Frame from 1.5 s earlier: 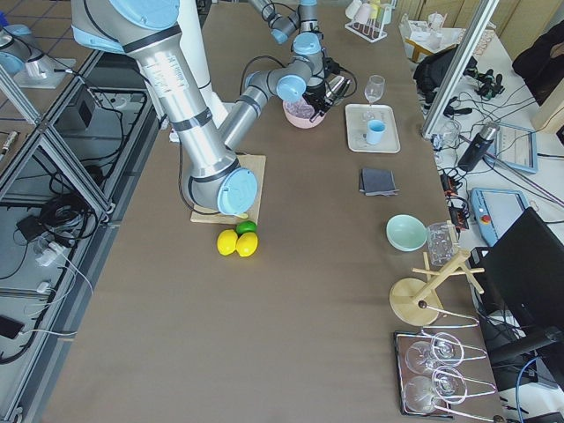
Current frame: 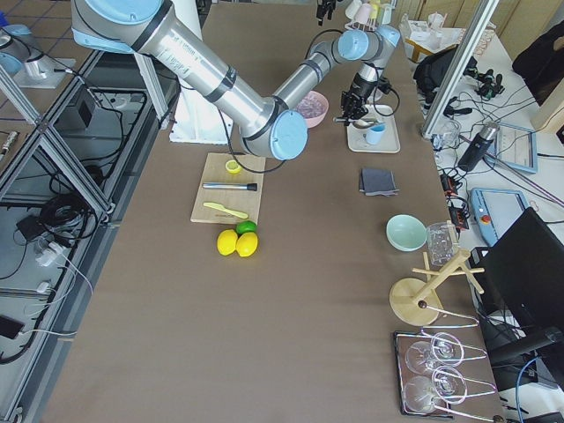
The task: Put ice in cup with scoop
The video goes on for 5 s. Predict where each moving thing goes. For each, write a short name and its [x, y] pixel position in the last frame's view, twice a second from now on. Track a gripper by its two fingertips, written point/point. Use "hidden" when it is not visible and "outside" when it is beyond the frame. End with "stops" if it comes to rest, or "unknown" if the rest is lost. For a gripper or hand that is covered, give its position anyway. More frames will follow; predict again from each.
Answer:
metal scoop: [360, 123] [357, 118] [356, 113] [360, 111] [358, 119] [350, 141] [343, 163] [336, 184] [328, 196] [319, 201] [316, 203]
robot's left gripper: [328, 23]/[320, 28] outside/[320, 2] outside stops
robot's right gripper: [342, 123]/[345, 126] [336, 117]/[339, 120] [340, 110]/[343, 113] [342, 107]/[345, 110] [342, 117]/[345, 120] [331, 141]/[334, 144] [316, 168]/[318, 171] [311, 190]/[311, 194] [297, 192]/[296, 196] [290, 200]/[290, 204] [291, 195]/[291, 204]

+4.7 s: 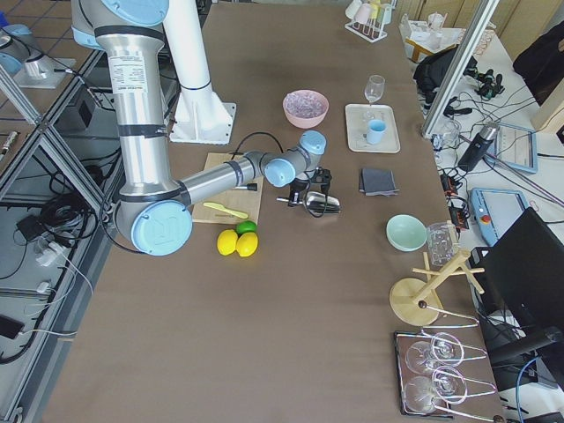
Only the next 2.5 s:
robot's right gripper: [290, 200]/[290, 205] [293, 188]/[292, 203] [312, 189]/[312, 210] [325, 226]/[332, 251] [311, 271]/[321, 301] [307, 276]/[316, 307]

